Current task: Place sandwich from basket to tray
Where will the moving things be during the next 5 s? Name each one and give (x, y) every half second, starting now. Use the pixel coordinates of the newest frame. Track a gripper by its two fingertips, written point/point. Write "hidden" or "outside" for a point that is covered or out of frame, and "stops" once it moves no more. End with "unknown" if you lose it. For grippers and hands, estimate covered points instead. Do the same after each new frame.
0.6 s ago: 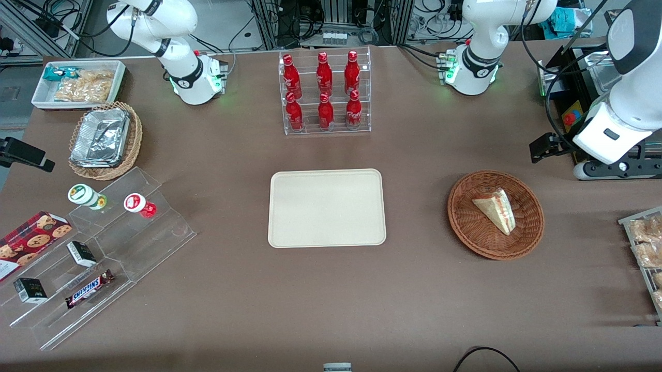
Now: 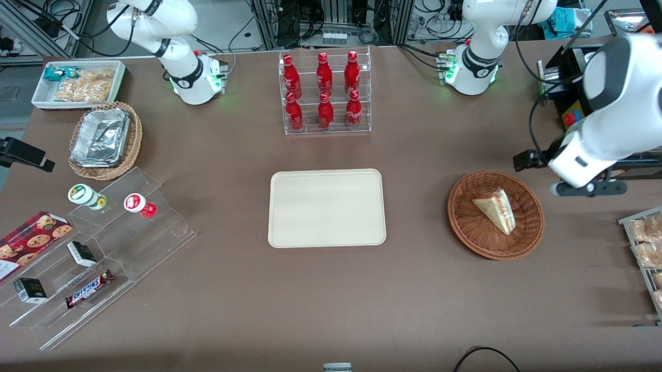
triangular sandwich: (498, 210) (498, 210) (498, 210) (499, 208) (502, 206) (455, 212) (385, 217) (346, 213) (331, 210) stops
gripper: (518, 168)/(555, 167) (494, 190)/(525, 188) (490, 203)/(511, 186) (486, 212)/(499, 195) (496, 199)/(500, 195) (457, 197)/(462, 196) (383, 206)/(388, 205) (341, 199)/(346, 199) (326, 197)/(331, 196) (315, 201)/(332, 197) (328, 192)/(358, 185)

